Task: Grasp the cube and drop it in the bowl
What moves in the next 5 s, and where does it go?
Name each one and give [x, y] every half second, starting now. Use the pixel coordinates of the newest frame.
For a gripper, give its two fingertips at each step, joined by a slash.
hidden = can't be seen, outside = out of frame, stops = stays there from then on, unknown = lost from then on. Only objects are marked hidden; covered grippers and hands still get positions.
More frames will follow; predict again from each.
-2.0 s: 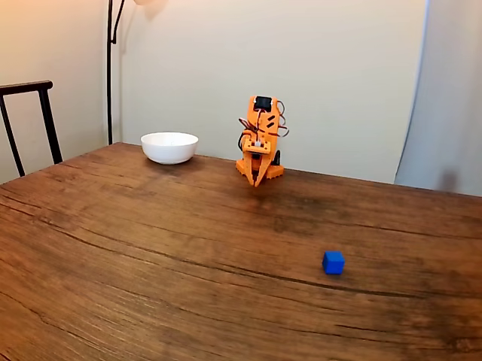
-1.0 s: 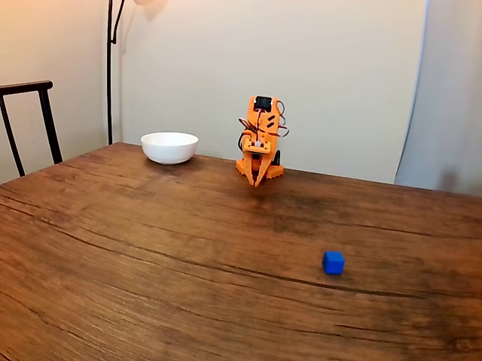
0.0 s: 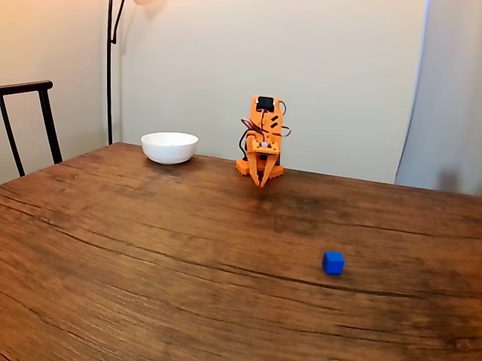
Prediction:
gripper: [259, 184]/[259, 184] [270, 161]/[270, 161] [261, 124]/[261, 124] [261, 93]/[261, 92] [267, 86]/[267, 86] [304, 113]/[304, 113] [329, 165]/[329, 165] [350, 203]/[350, 203] [376, 239]/[385, 213] [369, 247]/[387, 205] [362, 252]/[380, 214]

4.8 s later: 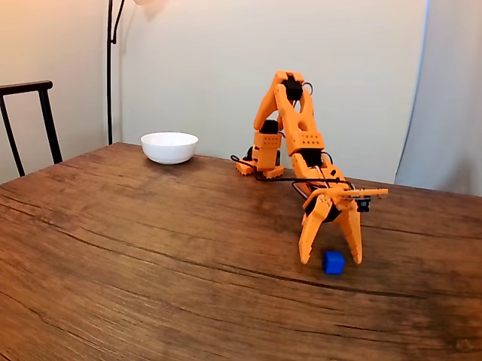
blue cube: [334, 262] [334, 262] [334, 262] [341, 259] [349, 240] [315, 168] [252, 106] [204, 84] [184, 99] [173, 123] [166, 143]
gripper: [365, 251]/[382, 212] [353, 256]/[370, 222] [354, 259]/[364, 242] [350, 259]/[354, 252] [365, 236]/[367, 226] [325, 154]/[324, 143] [252, 90]/[246, 79] [192, 66]/[186, 57] [172, 89]/[169, 84] [163, 119]/[163, 115] [159, 131]/[158, 122]

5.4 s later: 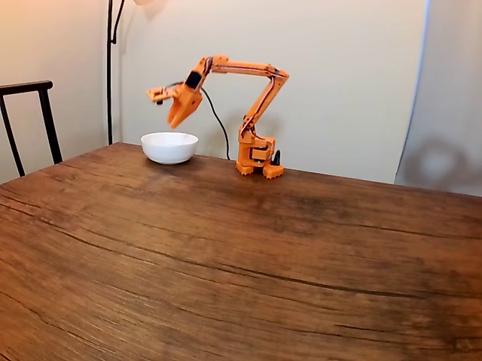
gripper: [159, 119]/[157, 115] [186, 104]/[184, 102] [224, 116]/[223, 114] [237, 132]/[237, 132] [234, 156]/[234, 156] [236, 165]/[236, 165] [242, 181]/[242, 181] stops

